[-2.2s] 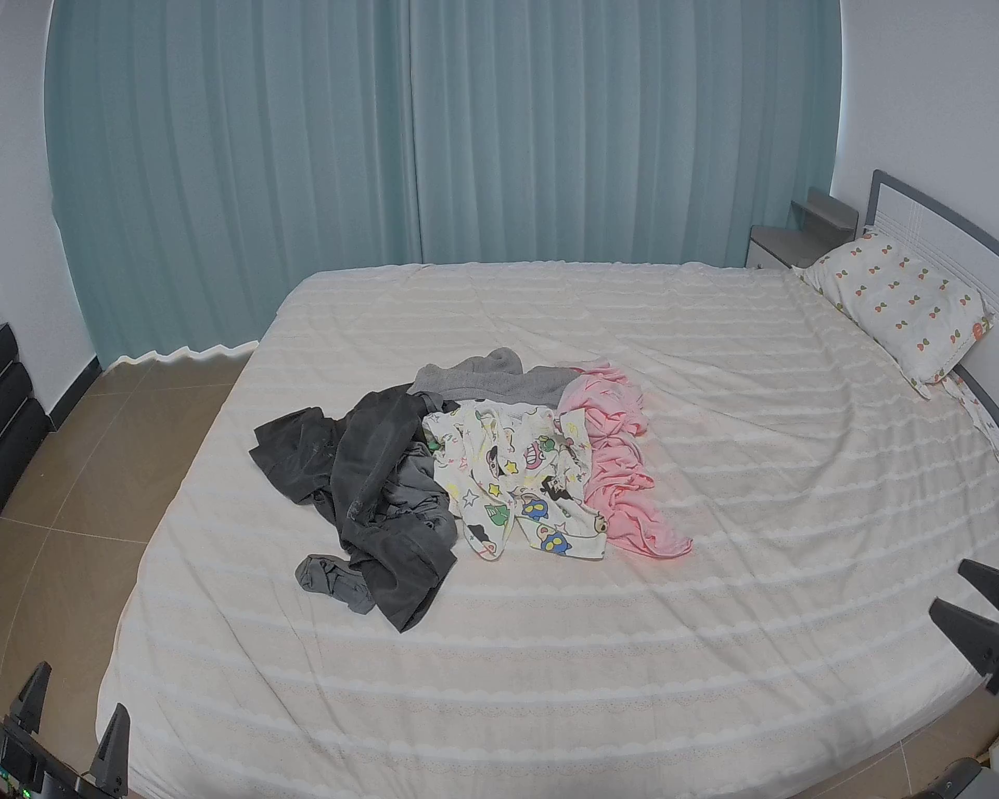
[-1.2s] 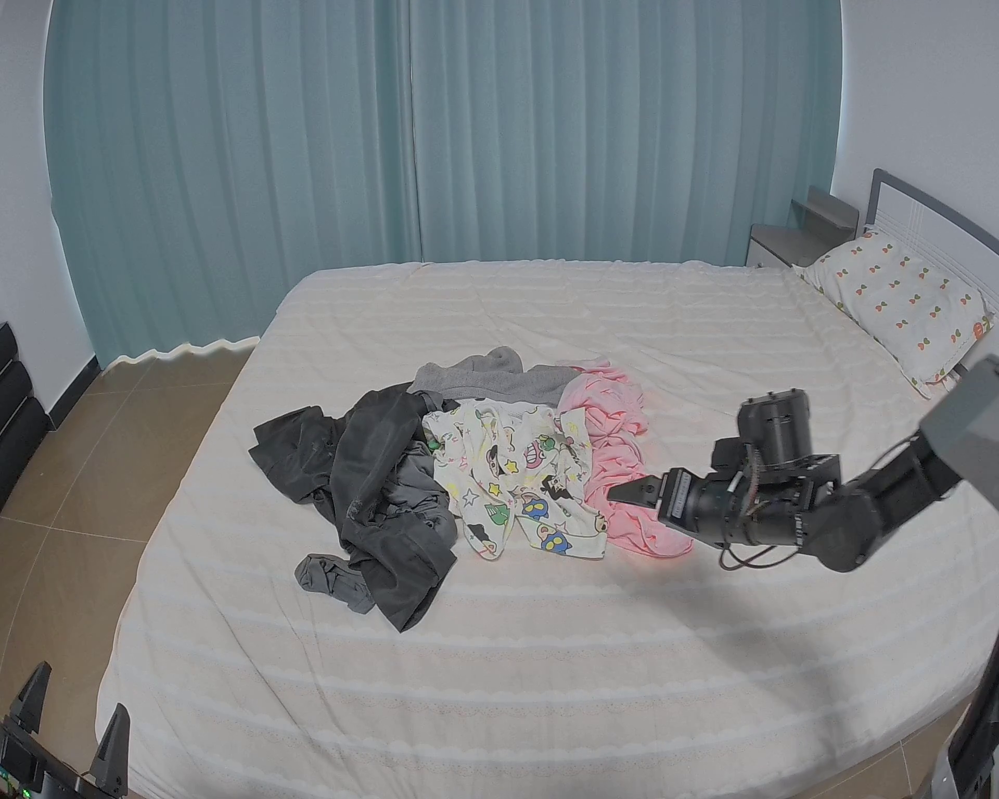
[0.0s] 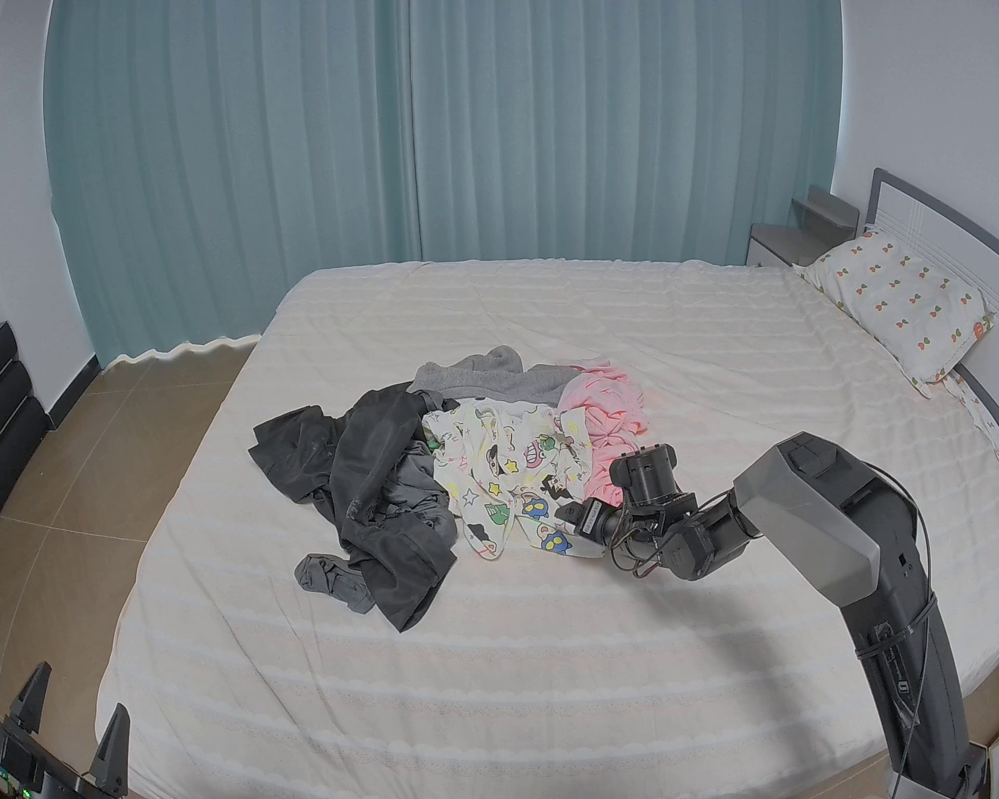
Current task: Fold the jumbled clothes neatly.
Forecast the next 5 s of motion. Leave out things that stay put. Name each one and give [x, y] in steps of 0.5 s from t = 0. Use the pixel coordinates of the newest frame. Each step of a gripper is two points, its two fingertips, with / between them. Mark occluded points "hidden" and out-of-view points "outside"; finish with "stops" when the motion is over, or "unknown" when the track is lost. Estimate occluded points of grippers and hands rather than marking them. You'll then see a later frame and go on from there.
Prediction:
white cartoon-print shirt: [517, 473] [517, 473] [519, 477] [528, 496] [550, 521] [579, 550] [608, 578] [624, 571] [618, 559] [605, 560] [593, 556]
robot's left gripper: [50, 666]/[121, 706] [50, 666]/[121, 706] [50, 666]/[121, 706] [50, 666]/[121, 706] [50, 666]/[121, 706] [50, 666]/[121, 706] [54, 666]/[127, 708] [74, 592]/[134, 651] [281, 644]/[347, 708] [426, 650]/[504, 685] [477, 681]/[553, 707]
robot's right gripper: [560, 512]/[613, 537] [541, 520]/[581, 539] [569, 541]/[572, 542] [598, 587]/[600, 588] [656, 693]/[659, 693] [691, 664]/[693, 663] [744, 527]/[744, 526] [755, 422]/[754, 422] [681, 381]/[681, 383] [628, 385]/[629, 388] [577, 357]/[579, 360]

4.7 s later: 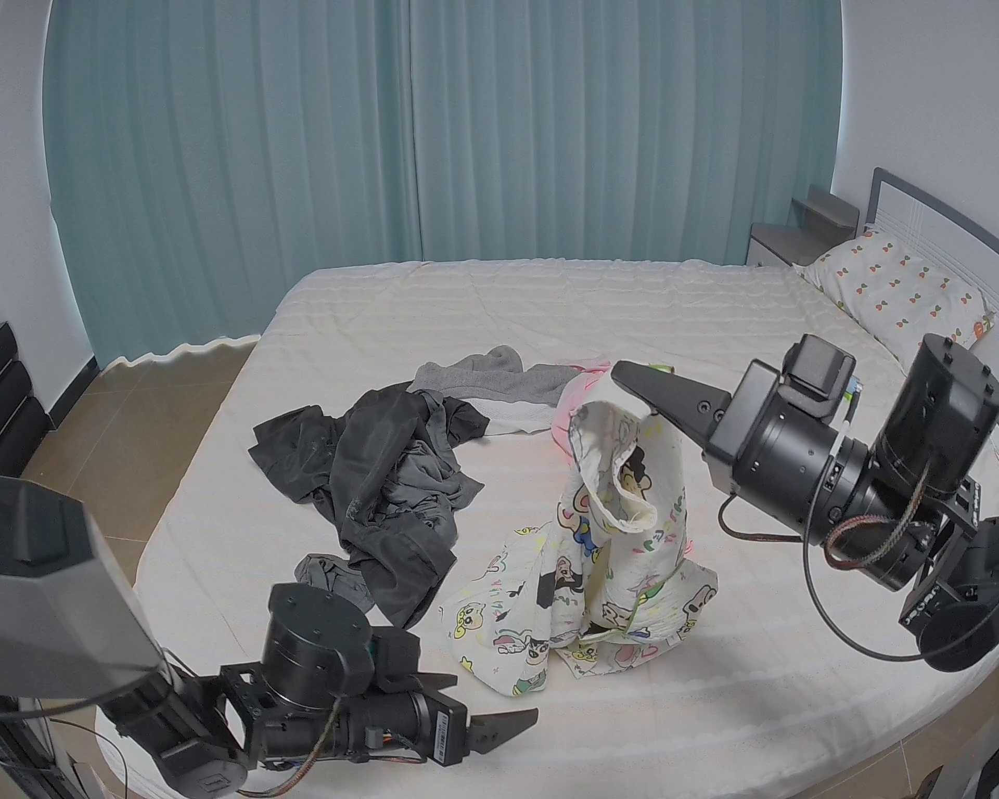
white cartoon-print shirt: [601, 560] [588, 552] [580, 546] [589, 546] [583, 544] [549, 498] [515, 422] [540, 449] [566, 500] [579, 540] [582, 552]
robot's left gripper: [457, 686]/[534, 718] [484, 668]/[560, 686] [476, 647]/[547, 657] [485, 671]/[488, 672] [417, 589]/[420, 589] [358, 440]/[361, 439] [293, 333]/[296, 332] [311, 390]/[315, 389] [364, 509]/[367, 509] [399, 515]/[407, 515] [357, 505]/[427, 496]
robot's right gripper: [614, 363]/[616, 366] [561, 353]/[563, 356] [568, 350]/[570, 353] [600, 349]/[601, 352] [652, 350]/[654, 353] [691, 291]/[692, 294] [739, 159]/[740, 163] [758, 208]/[759, 212] [749, 300]/[750, 303] [728, 359]/[730, 361] [723, 368]/[725, 370]

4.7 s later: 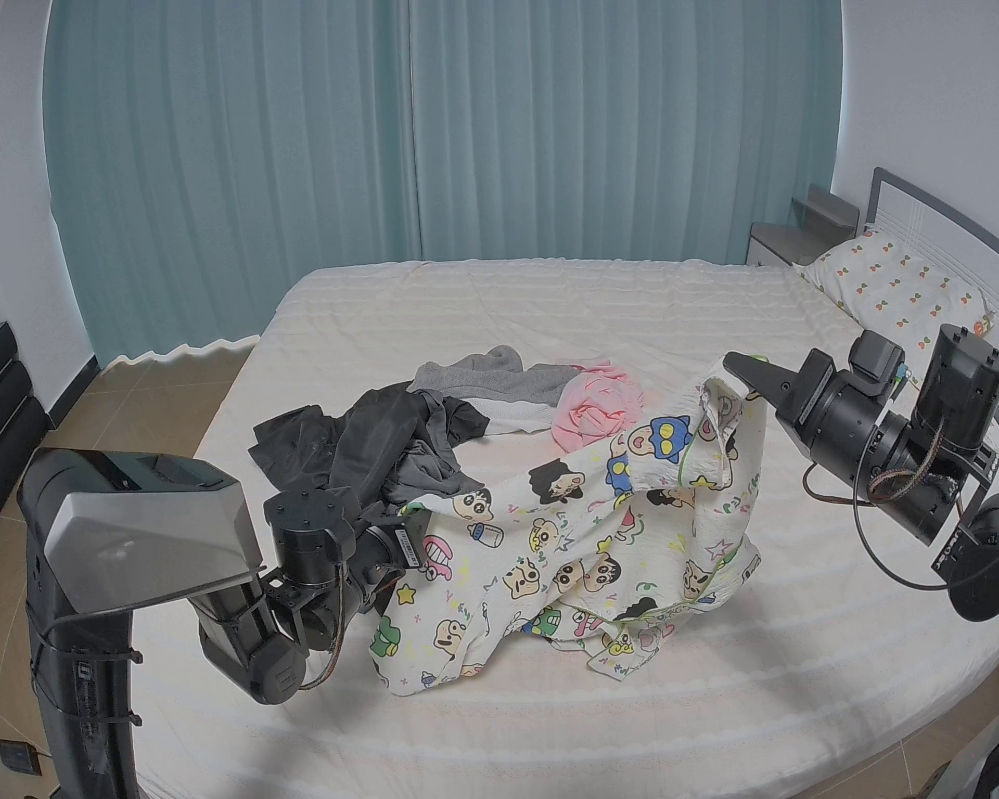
white cartoon-print shirt: [581, 549] [582, 553] [584, 557] [585, 560] [585, 560] [585, 560] [585, 561] [586, 561] [576, 539] [540, 490] [548, 473]
robot's left gripper: [373, 505]/[430, 498] [358, 518]/[426, 516] [360, 566]/[421, 573] [351, 649]/[407, 699] [389, 663]/[449, 708] [410, 643]/[469, 684] [434, 669]/[438, 672] [419, 668]/[422, 669] [370, 558]/[373, 557] [279, 355]/[282, 353] [267, 302]/[270, 299]
robot's right gripper: [728, 362]/[730, 364] [719, 371]/[721, 373] [719, 378]/[721, 380] [719, 379]/[721, 382] [715, 378]/[717, 380] [711, 376]/[713, 378] [712, 375]/[714, 377] [719, 370]/[721, 372] [736, 359]/[738, 361] [770, 294]/[771, 296] [817, 187]/[818, 190]

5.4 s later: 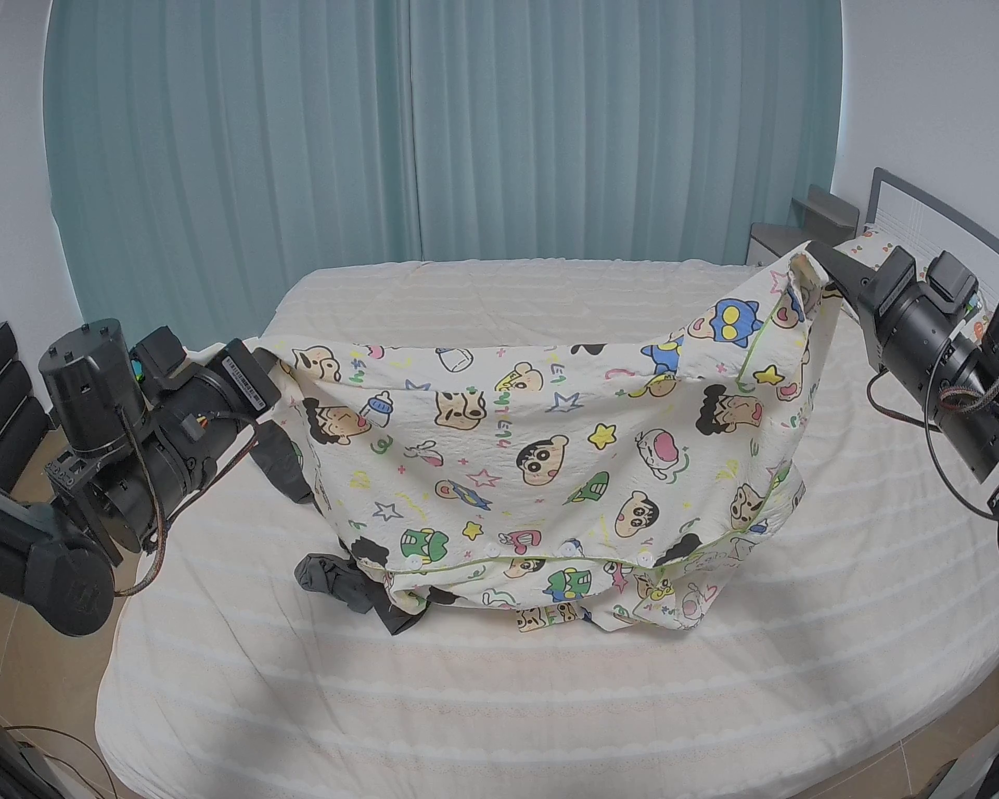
white cartoon-print shirt: [554, 459] [553, 480] [559, 476] [559, 469] [559, 462] [557, 477] [563, 496] [576, 509] [591, 505] stops
robot's left gripper: [276, 357]/[279, 355] [281, 387]/[284, 385] [274, 398]/[277, 395] [220, 341]/[223, 338] [197, 331]/[200, 328] [213, 365]/[215, 362] [240, 380]/[243, 377] [275, 379]/[278, 376] [283, 381]/[286, 378] [283, 380]/[286, 378] [288, 392]/[291, 389]
robot's right gripper: [811, 252]/[812, 255] [800, 267]/[801, 270] [814, 260]/[815, 264] [883, 175]/[883, 180] [920, 150]/[920, 155] [880, 206]/[880, 210] [873, 220]/[873, 224] [882, 210]/[883, 214] [888, 199]/[888, 203] [889, 192]/[889, 196] [879, 202]/[880, 206]

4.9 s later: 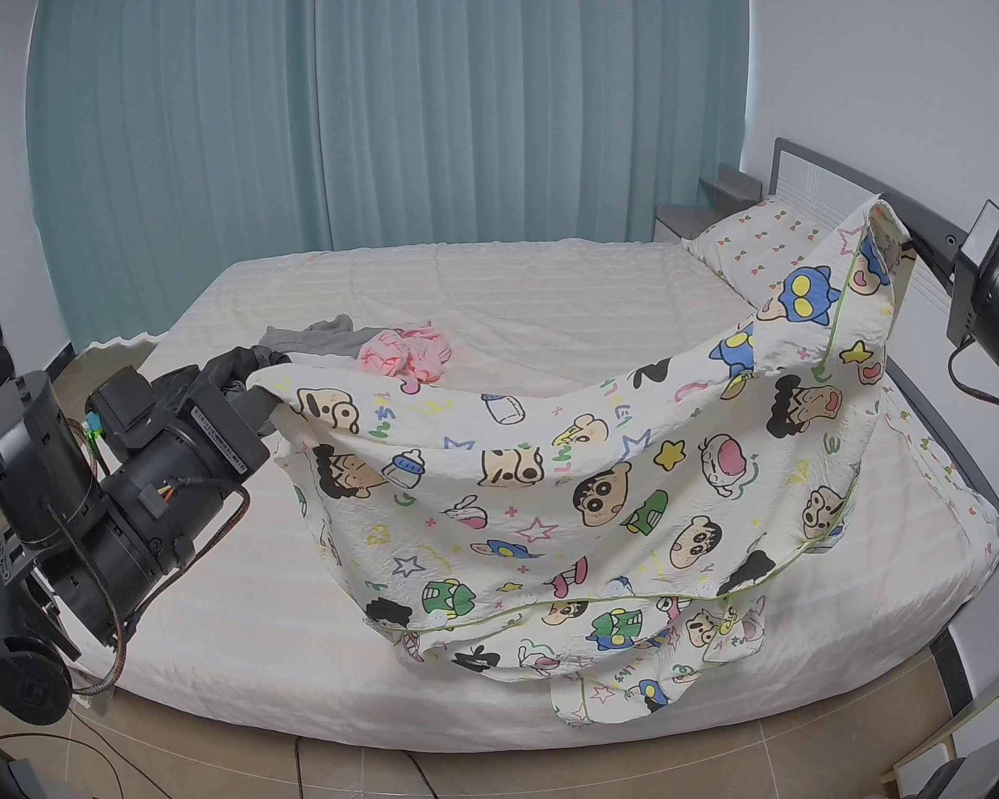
white cartoon-print shirt: [590, 506] [599, 521] [599, 524] [599, 509] [599, 495] [607, 526] [611, 540] [607, 546] [602, 577] [596, 609] [587, 629]
robot's left gripper: [285, 386]/[288, 384] [296, 412]/[299, 410] [293, 434]/[296, 432] [272, 435]/[274, 433] [224, 418]/[227, 415] [284, 480]/[288, 478] [334, 487]/[337, 484] [350, 467]/[353, 465] [363, 460]/[366, 458] [384, 445]/[387, 444] [410, 482]/[413, 480]
robot's right gripper: [882, 199]/[882, 204] [878, 209]/[879, 213] [893, 214]/[893, 218] [916, 199]/[916, 203] [932, 187]/[932, 191] [874, 257]/[875, 260] [838, 292]/[839, 295] [828, 292]/[830, 295] [823, 285]/[825, 288] [794, 329]/[796, 331] [744, 383]/[746, 385]

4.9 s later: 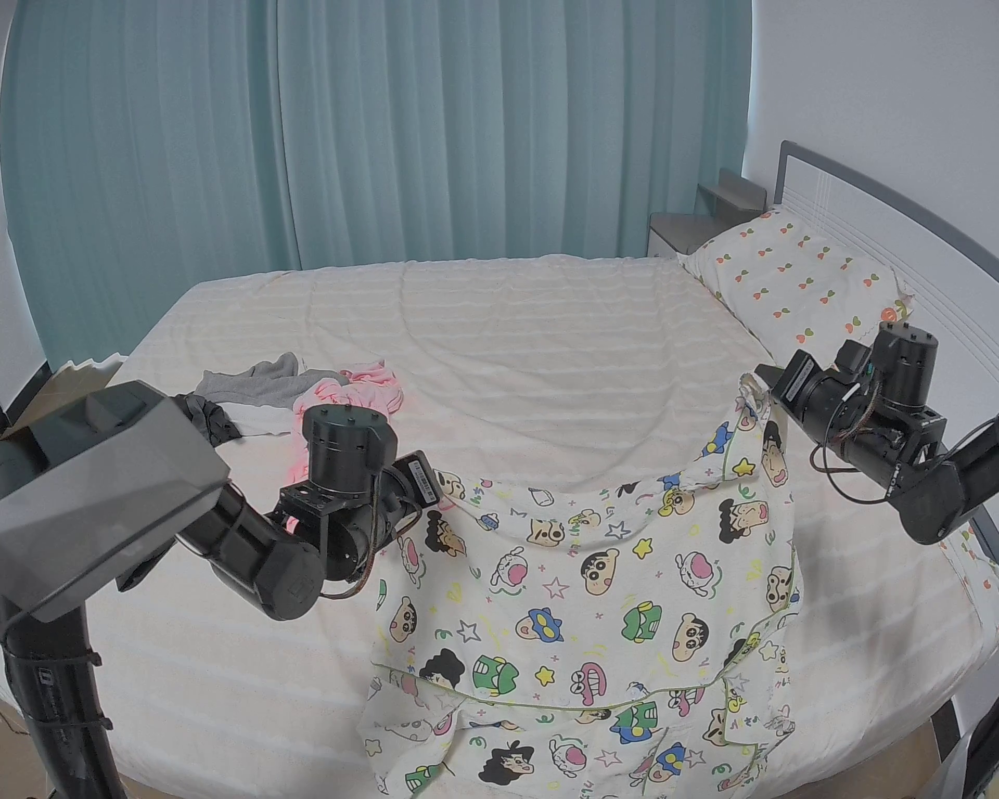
white cartoon-print shirt: [590, 629] [576, 631] [567, 637] stops
robot's left gripper: [409, 476]/[412, 475] [402, 478]/[405, 477] [385, 496]/[393, 493] [326, 505]/[382, 478] [301, 516]/[354, 481] [333, 565]/[388, 524] [339, 572]/[395, 531] [333, 577]/[388, 535] [323, 595]/[375, 554] [309, 627]/[357, 584] [309, 639]/[356, 596]
robot's right gripper: [754, 376]/[755, 378] [720, 402]/[722, 404] [688, 424]/[698, 432] [682, 418]/[714, 458] [662, 466]/[698, 505] [637, 514]/[682, 550] [633, 485]/[677, 521] [633, 424]/[670, 464] [710, 480]/[749, 518] [773, 567]/[810, 585] [717, 605]/[758, 612]

